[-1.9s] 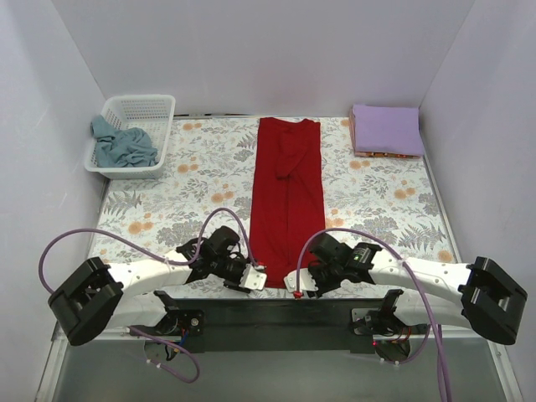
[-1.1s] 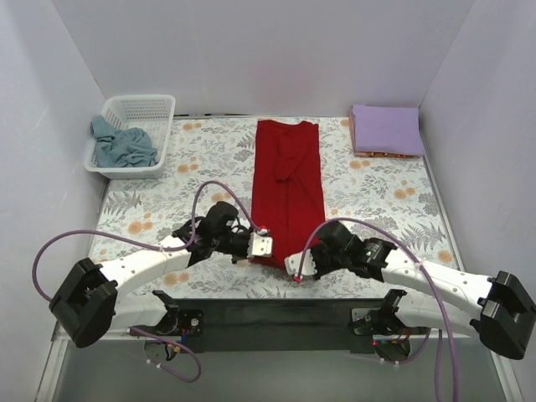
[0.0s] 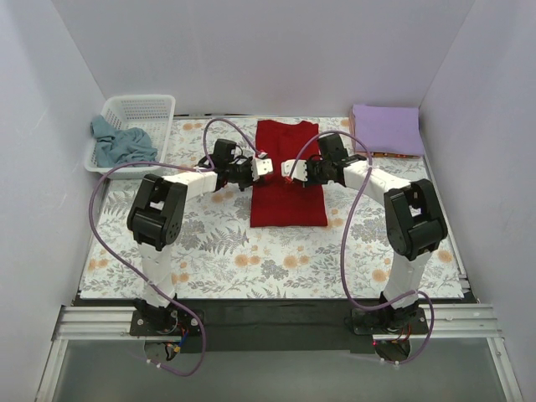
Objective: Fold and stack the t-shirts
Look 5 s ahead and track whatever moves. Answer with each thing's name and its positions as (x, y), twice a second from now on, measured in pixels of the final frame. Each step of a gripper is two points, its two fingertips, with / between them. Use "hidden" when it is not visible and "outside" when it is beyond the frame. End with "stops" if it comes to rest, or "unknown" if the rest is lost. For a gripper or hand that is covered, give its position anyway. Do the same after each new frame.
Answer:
red t-shirt: (288, 174) (288, 174) (288, 174) (288, 174) (288, 174) (288, 172) (290, 191) (289, 199) (287, 202) (283, 245) (282, 247)
robot's left gripper: (264, 179)/(264, 181) (259, 169)/(261, 177) (262, 208)/(263, 220) (260, 217)/(260, 228) (259, 220)/(259, 222) (260, 212)/(260, 214) (256, 217)/(256, 220) (260, 174)/(261, 176) (258, 182)/(259, 183) (253, 222)/(253, 227) (271, 197)/(272, 212)
robot's right gripper: (307, 175)/(307, 175) (311, 171)/(312, 159) (309, 213)/(309, 209) (316, 230)/(316, 221) (318, 221)/(318, 221) (321, 208)/(321, 208) (326, 216)/(326, 216) (322, 179)/(322, 179) (315, 188)/(315, 188) (314, 226)/(315, 221) (299, 196)/(300, 196)

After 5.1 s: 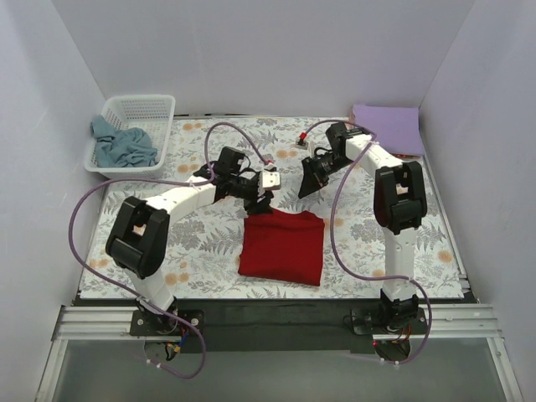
robot's left gripper: (274, 198)/(274, 212) (284, 215)/(283, 226) (280, 230)/(280, 232) (279, 240)/(278, 242) (279, 226)/(279, 228) (279, 215)/(279, 217) (278, 213)/(277, 222) (268, 194)/(270, 212) (253, 189)/(258, 201) (250, 204)/(255, 213) (252, 206)/(253, 207)
robot's right gripper: (298, 197)/(299, 196) (285, 209)/(286, 209) (282, 226)/(282, 226) (280, 226)/(281, 226) (279, 239)/(279, 239) (280, 241)/(280, 241) (280, 238)/(281, 237) (289, 206)/(292, 196) (311, 210)/(316, 200) (317, 221)/(318, 219) (323, 214)/(323, 214)

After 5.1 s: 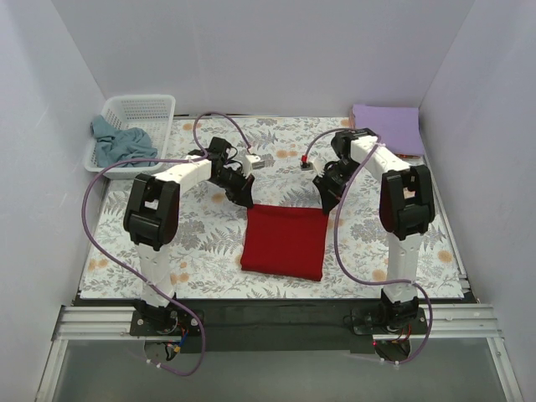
red t-shirt: (286, 241) (289, 221) (290, 219) (291, 219) (291, 220) (291, 220) (289, 218) (286, 214) stops
robot's left gripper: (252, 206)/(253, 207) (251, 190)/(253, 192) (257, 192)/(270, 197) (274, 248)/(288, 240) (262, 242)/(273, 231) (265, 194)/(278, 192) (259, 188)/(272, 178) (247, 147)/(267, 160) (299, 224)/(300, 255) (313, 238)/(311, 258) (316, 242)/(316, 244)
robot's right gripper: (324, 213)/(324, 213) (323, 193)/(324, 191) (310, 197)/(319, 189) (295, 241)/(303, 243) (309, 239)/(315, 246) (311, 201)/(317, 199) (305, 189)/(312, 194) (321, 149)/(337, 139) (343, 182)/(365, 176) (341, 216)/(360, 219) (330, 228)/(343, 238)

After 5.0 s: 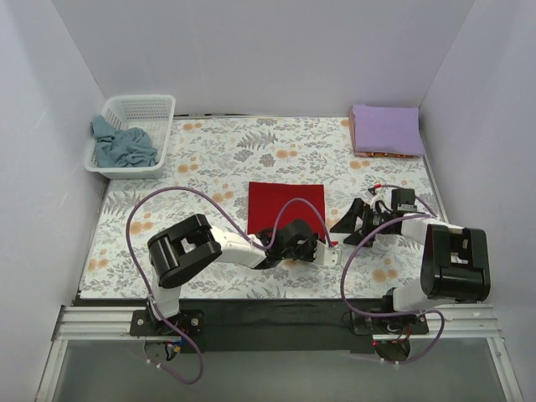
red t-shirt: (286, 214) (286, 214) (286, 214) (286, 213) (301, 176) (323, 144) (342, 128) (352, 115) (356, 110) (369, 117) (376, 118)
robot's left gripper: (316, 242)/(316, 244) (320, 235)/(320, 238) (321, 231)/(321, 234) (320, 227)/(321, 230) (296, 205)/(309, 229) (273, 225)/(288, 249) (273, 226)/(288, 250) (274, 226)/(289, 250) (274, 226)/(289, 250) (276, 223)/(291, 247) (278, 220)/(293, 244)
robot's right gripper: (331, 229)/(343, 239) (317, 218)/(328, 231) (316, 217)/(319, 222) (310, 202)/(312, 204) (317, 152)/(317, 152) (341, 117)/(341, 117) (352, 104)/(352, 104) (361, 88)/(361, 88) (368, 83)/(368, 83) (385, 90)/(385, 90) (394, 96)/(409, 88)

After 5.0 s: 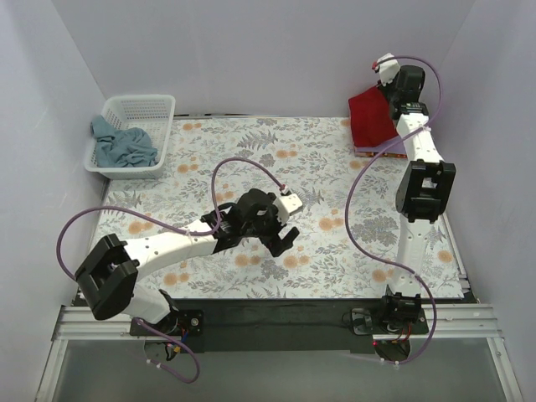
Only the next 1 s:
red t-shirt: (374, 117) (386, 125) (386, 125)
robot's left gripper: (278, 222)/(293, 245) (263, 201)/(282, 217) (212, 161)/(233, 160)
robot's right gripper: (396, 93)/(401, 91) (406, 101)/(432, 88) (389, 114)/(419, 100)

